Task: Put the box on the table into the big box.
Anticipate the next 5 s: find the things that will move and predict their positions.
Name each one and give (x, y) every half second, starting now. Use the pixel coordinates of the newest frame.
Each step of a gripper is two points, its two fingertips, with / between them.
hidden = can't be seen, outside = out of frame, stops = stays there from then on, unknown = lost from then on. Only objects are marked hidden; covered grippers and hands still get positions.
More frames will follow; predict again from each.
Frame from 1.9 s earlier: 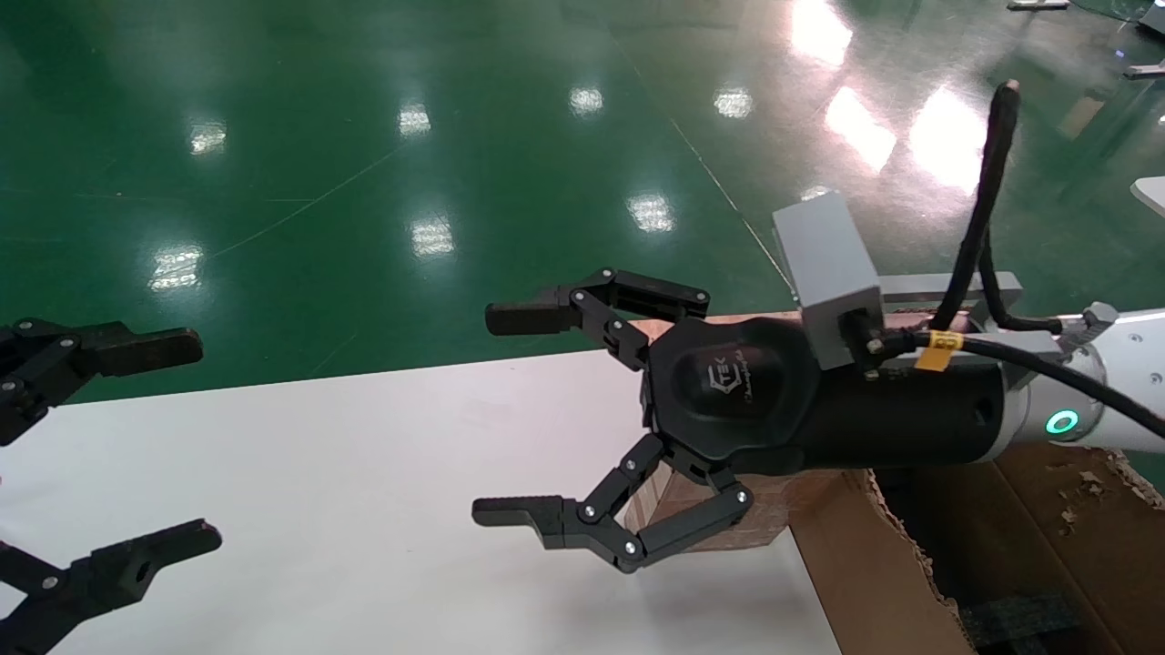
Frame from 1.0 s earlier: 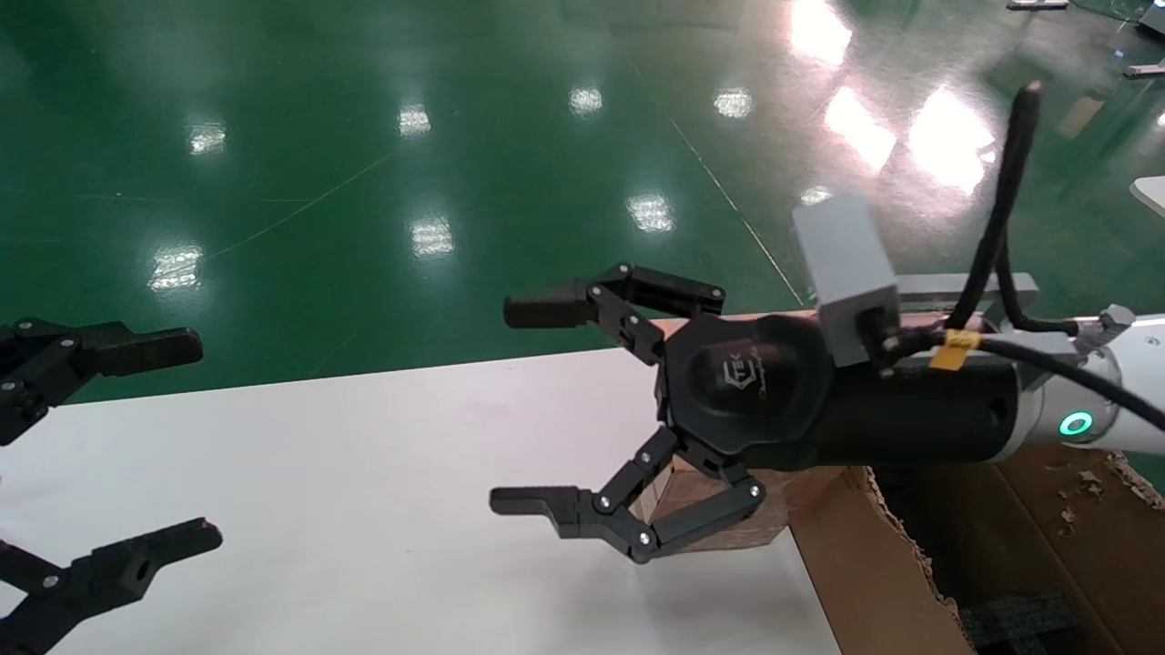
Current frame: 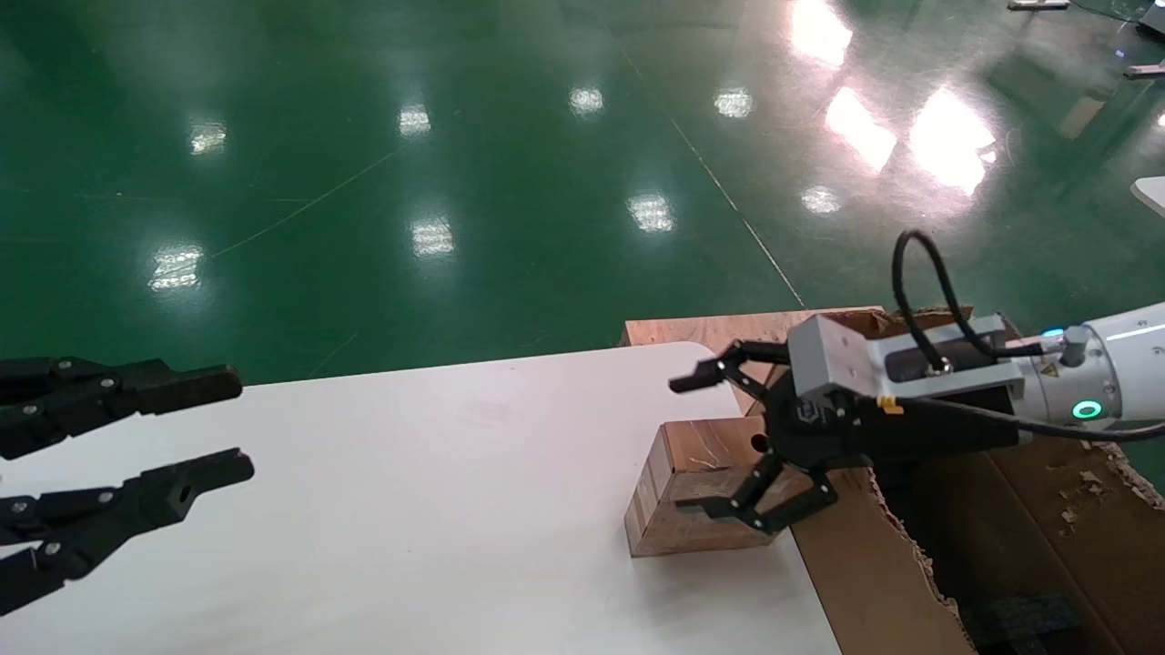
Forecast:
small brown cardboard box: (714, 486) (724, 478) (731, 476) (734, 480) (734, 480) (734, 480) (734, 480) (734, 480) (734, 480) (737, 479) (808, 388)
robot's left gripper: (121, 473)/(114, 388) (129, 439)/(127, 414) (130, 430)/(129, 422) (130, 430)/(129, 422) (130, 430)/(129, 422) (130, 430)/(129, 422) (130, 430)/(129, 422) (129, 432)/(128, 420) (127, 453)/(123, 402) (110, 496)/(101, 373) (91, 522)/(81, 359)
robot's right gripper: (681, 510)/(673, 415) (728, 503)/(722, 418) (711, 483)/(706, 398) (730, 482)/(724, 398) (742, 474)/(739, 394) (749, 481)/(745, 401) (750, 488)/(746, 409) (751, 489)/(747, 410) (749, 486)/(745, 413) (740, 474)/(738, 425) (733, 381)/(736, 348)

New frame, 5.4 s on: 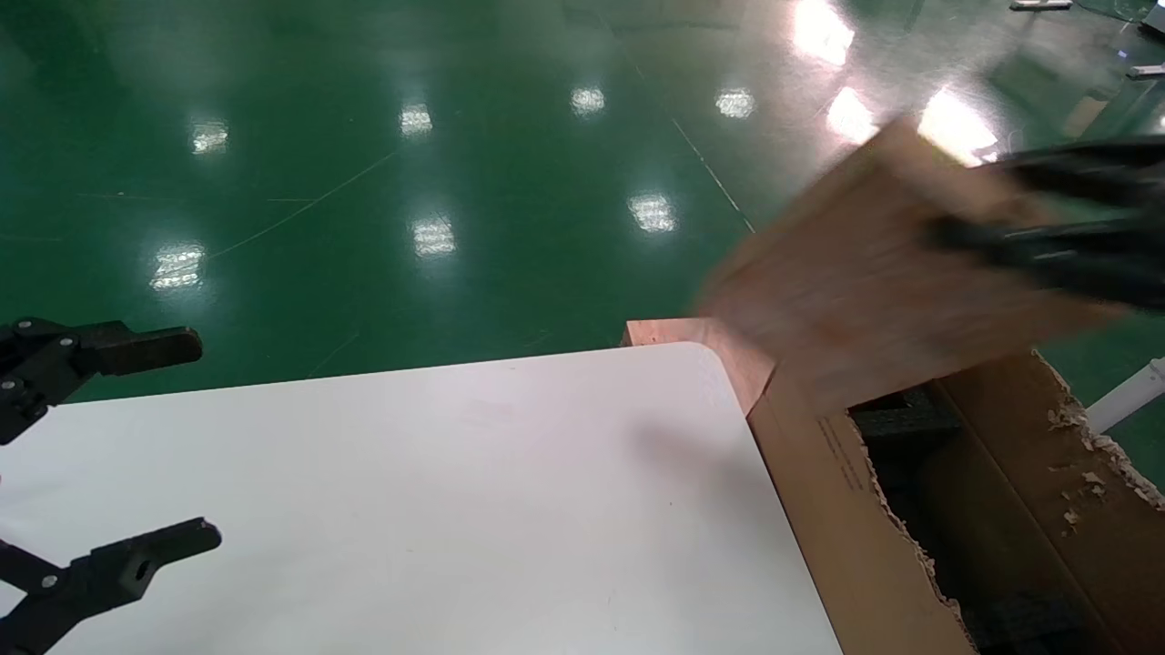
small brown cardboard box: (899, 267) (1014, 359) (1102, 433) (1089, 439) (1081, 455) (1073, 459) (1075, 470) (1075, 481) (1062, 496) (1053, 502) (1045, 507)
robot's right gripper: (958, 267)/(972, 235) (1136, 346)/(1161, 328) outside (1139, 389)/outside (1142, 409)/outside (1122, 402)/(1150, 397) (1140, 414)/outside (1128, 438)/(1155, 435) (1104, 457)/(1130, 454) (1072, 473)/(1099, 469) (1055, 479)/(1081, 476)

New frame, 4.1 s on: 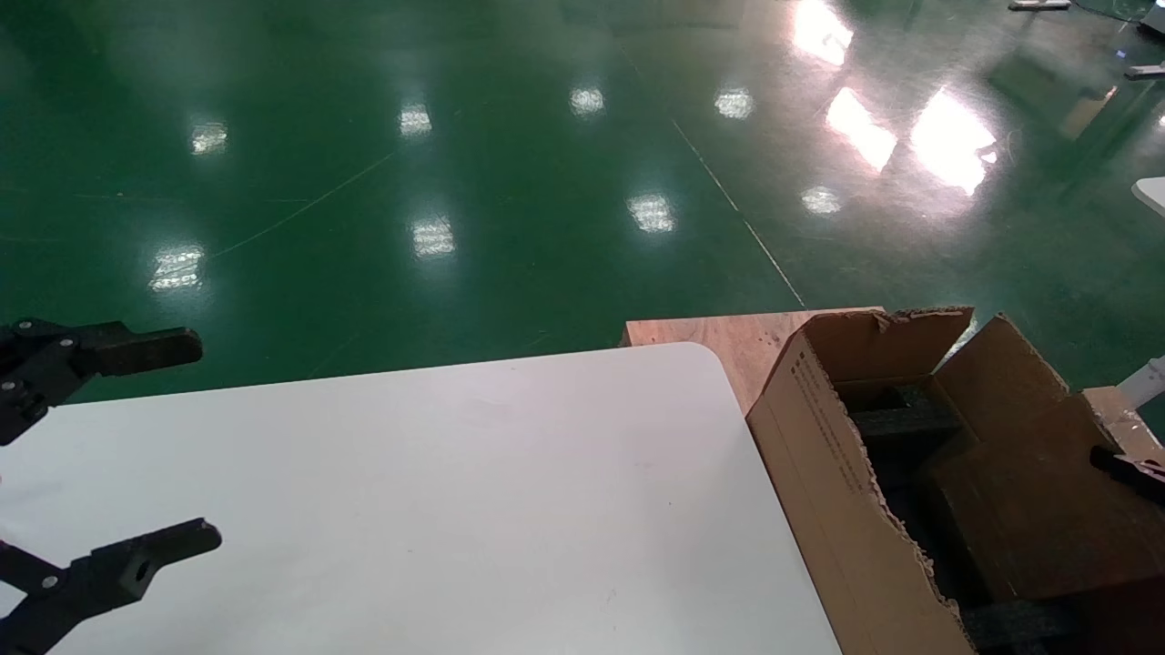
small brown cardboard box: (1059, 499) (1052, 503) (1044, 508) (1038, 512) (1042, 514) (1022, 524) (995, 535) (974, 544) stops
robot's right gripper: (1098, 460)/(1124, 457) (1067, 475)/(1093, 471) (1053, 479)/(1079, 476) (1044, 485)/(1070, 481) (1047, 496)/(1073, 493) (1047, 504)/(1074, 501) (1041, 510)/(1083, 505) (1024, 497)/(1084, 487) (952, 425)/(1010, 403) (907, 364)/(963, 332) (893, 338)/(951, 300)

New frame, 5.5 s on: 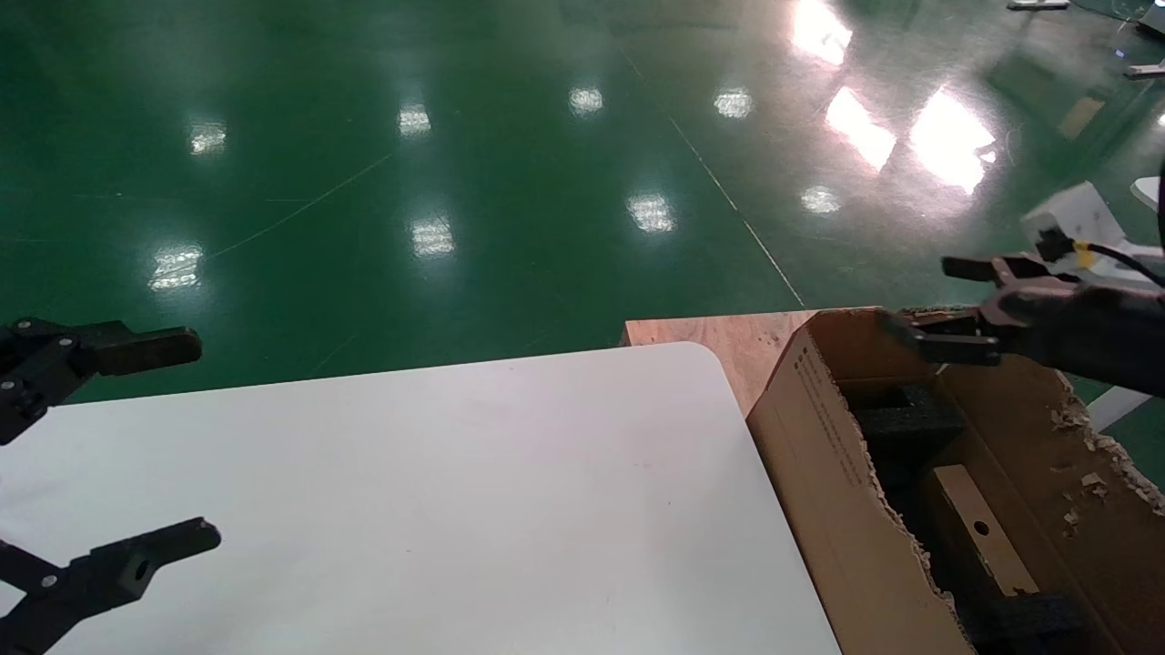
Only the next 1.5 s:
robot's right gripper: (863, 317)/(916, 271) (737, 305)/(774, 238) (589, 358)/(611, 265) (484, 449)/(496, 318)

